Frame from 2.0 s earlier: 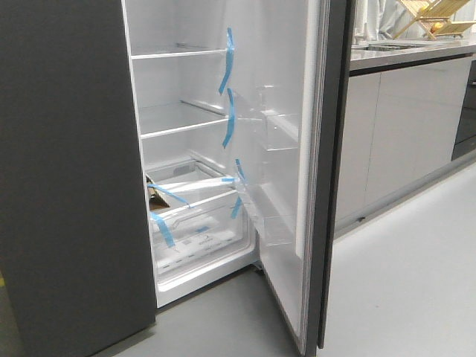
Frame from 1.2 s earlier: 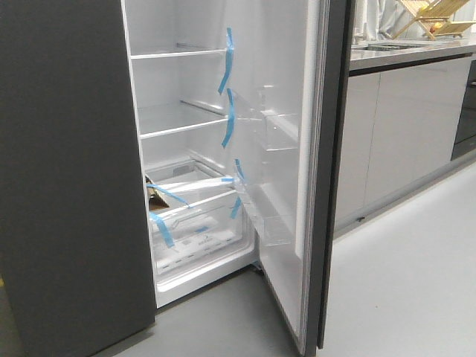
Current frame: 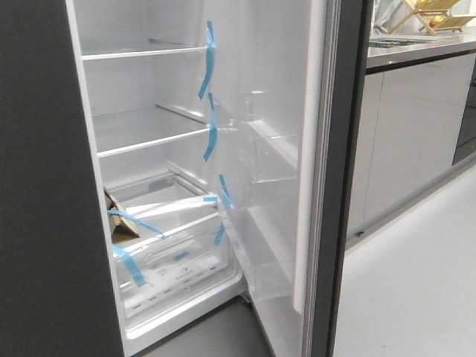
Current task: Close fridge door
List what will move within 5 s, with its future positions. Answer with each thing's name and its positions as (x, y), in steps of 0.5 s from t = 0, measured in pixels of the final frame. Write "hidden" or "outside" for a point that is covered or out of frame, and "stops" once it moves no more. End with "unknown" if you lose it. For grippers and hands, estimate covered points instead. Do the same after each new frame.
dark grey fridge door: (300, 170) (312, 173) (334, 176) (348, 178) stops

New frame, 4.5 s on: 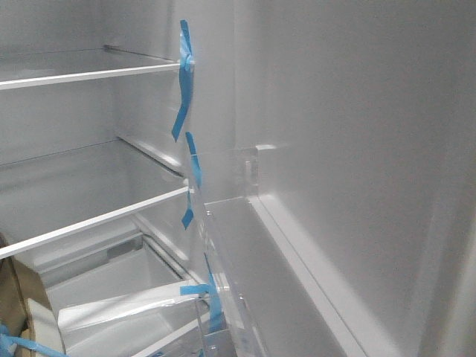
dark grey fridge door: (350, 178) (349, 178) (348, 178) (332, 178) (256, 178) (179, 177) (147, 177) (143, 177) stops

